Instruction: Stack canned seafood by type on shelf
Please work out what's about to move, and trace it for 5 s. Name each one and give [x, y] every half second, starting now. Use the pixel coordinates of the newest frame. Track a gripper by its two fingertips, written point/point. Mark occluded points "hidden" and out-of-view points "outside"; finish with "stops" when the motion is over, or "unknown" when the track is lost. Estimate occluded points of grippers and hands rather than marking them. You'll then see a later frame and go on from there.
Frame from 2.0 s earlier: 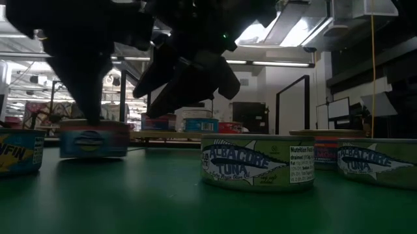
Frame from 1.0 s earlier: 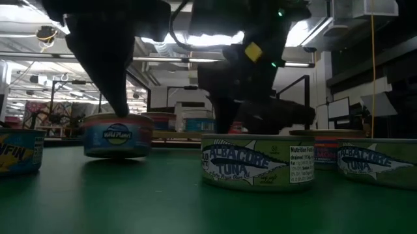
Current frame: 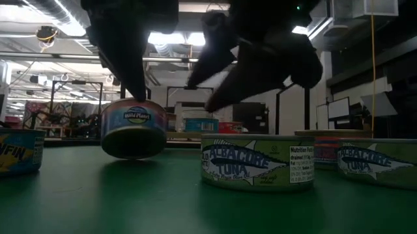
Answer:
blue and pink salmon can: [134, 129] [146, 128] [157, 128] [164, 127] [164, 127] [164, 127] [163, 125] [161, 122] [150, 107] [149, 88] [155, 81]
robot's left gripper: [142, 98]/[142, 98] [155, 97]/[155, 97] [167, 94]/[167, 94] [169, 93]/[169, 93] [168, 93]/[168, 93] [168, 93]/[168, 93] [169, 91]/[169, 91] [166, 52]/[166, 52] [149, 27]/[149, 27] [144, 19]/[144, 19] [137, 10]/[137, 10]
robot's right gripper: [205, 108]/[190, 87] [177, 120]/[176, 96] [167, 126]/[166, 99] [168, 129]/[168, 103] [173, 136]/[171, 108] [175, 137]/[172, 111] [174, 132]/[172, 115] [167, 124]/[166, 108] [155, 107]/[155, 92] [150, 80]/[151, 64] [159, 85]/[160, 73]

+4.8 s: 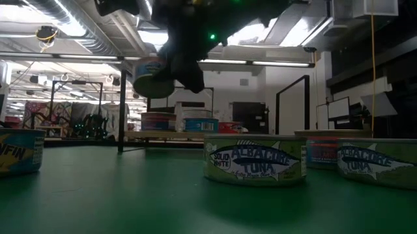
blue and pink salmon can: [154, 77] [157, 87] [159, 96] [160, 97] [160, 98] [160, 99] [159, 102] stops
robot's left gripper: [138, 12]/[138, 12] [138, 11]/[138, 11] [140, 12]/[140, 12] [140, 12]/[140, 12] [140, 12]/[140, 12] [143, 9]/[143, 9] [143, 9]/[143, 9] [142, 8]/[142, 8] outside outside outside
robot's right gripper: [155, 78]/[157, 64] [166, 93]/[167, 83] [161, 95]/[162, 85] [163, 98]/[164, 88] [161, 100]/[163, 85] [162, 101]/[163, 86] [163, 106]/[164, 92] [160, 94]/[161, 81] [194, 84]/[185, 72] [224, 59]/[203, 54] [235, 49]/[206, 47]

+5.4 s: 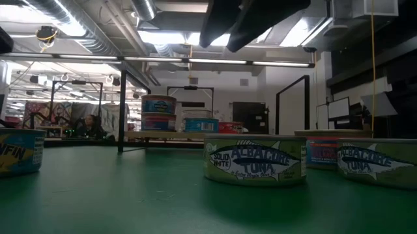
blue yellowfin tuna can: [3, 153] [3, 153] [3, 153] [29, 152] [68, 151] [89, 150] [108, 149] [140, 143] [168, 133] [188, 123] [208, 113]
robot's left gripper: outside outside outside outside [42, 134]/[28, 137] [48, 143]/[38, 146] [77, 137]/[77, 137] [136, 127]/[136, 127] [180, 109]/[180, 109] [208, 88]/[208, 88] [217, 76]/[217, 76]
robot's right gripper: [230, 47]/[203, 46] [223, 42]/[197, 42] [225, 44]/[199, 43] [225, 43]/[199, 43] [233, 49]/[204, 47] [236, 48]/[206, 48] [267, 56]/[230, 54] [237, 81]/[217, 68] [222, 108]/[209, 86] [223, 111]/[209, 89] [222, 108]/[213, 95]

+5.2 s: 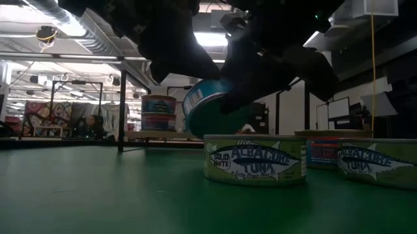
blue yellowfin tuna can: [216, 109] [214, 105] [213, 101] [209, 103] [205, 106] [204, 106] [206, 107] [206, 109] stops
robot's left gripper: [217, 76]/[218, 75] [212, 52]/[214, 41] [178, 31]/[178, 21] [171, 38]/[171, 31] [171, 39]/[170, 32] [170, 39]/[170, 32] [170, 39]/[170, 32] [170, 39]/[170, 32] [171, 39]/[170, 32] [171, 42]/[170, 34] [215, 8]/outside
robot's right gripper: [220, 106]/[214, 97] [221, 104]/[215, 93] [216, 103]/[212, 92] [207, 107]/[204, 98] [204, 110]/[203, 102] [203, 109]/[202, 102] [206, 113]/[203, 98] [207, 116]/[201, 101] [210, 109]/[202, 95] [232, 80]/[223, 69] [275, 51]/[262, 44]

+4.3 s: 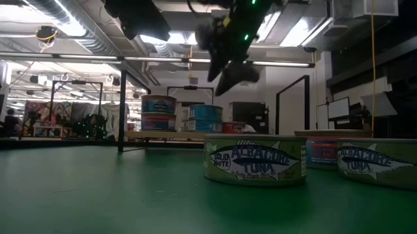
green albacore tuna can: [255, 161] [255, 161] [256, 160] [256, 160] [257, 160] [253, 157] [242, 153] [226, 149] [234, 131] [236, 104] [232, 120]
robot's left gripper: [170, 37]/[169, 30] [195, 27]/[192, 17] [215, 7]/outside [215, 99]/[198, 104] [221, 134]/[208, 145] [225, 140]/[215, 152] [219, 143]/[213, 154] [218, 146]/[218, 146] [237, 116]/[237, 116] [241, 80]/[241, 80] [243, 53]/[243, 53]
robot's right gripper: [217, 94]/[210, 81] [263, 61]/[251, 52] [317, 54]/[290, 55] [336, 31]/[287, 56] [321, 35]/[278, 56] [320, 35]/[278, 56] [319, 37]/[277, 56] [294, 57]/[266, 61] [287, 106]/[268, 91] [269, 105]/[256, 83] [260, 93]/[251, 69]

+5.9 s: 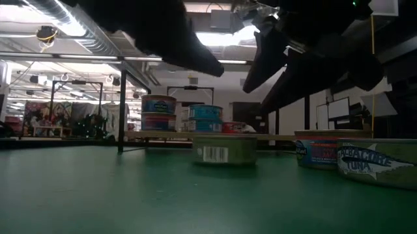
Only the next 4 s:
green albacore tuna can: [225, 150] [223, 151] [221, 151] [213, 150] [209, 144] [225, 130] [241, 121] [250, 117] [254, 107]
robot's left gripper: [222, 71]/[220, 69] [212, 122]/[204, 129] [198, 142]/[189, 152] [196, 144]/[195, 145] [205, 135]/[205, 135] [232, 104]/[232, 104] [250, 82]/[250, 82] [250, 81]/[252, 79] [220, 72]/[216, 72]
robot's right gripper: [262, 111]/[246, 92] [269, 115]/[248, 98] [268, 114]/[247, 98] [260, 109]/[241, 93] [257, 118]/[240, 99] [252, 121]/[238, 100] [253, 121]/[239, 100] [253, 118]/[245, 107] [259, 111]/[252, 100]

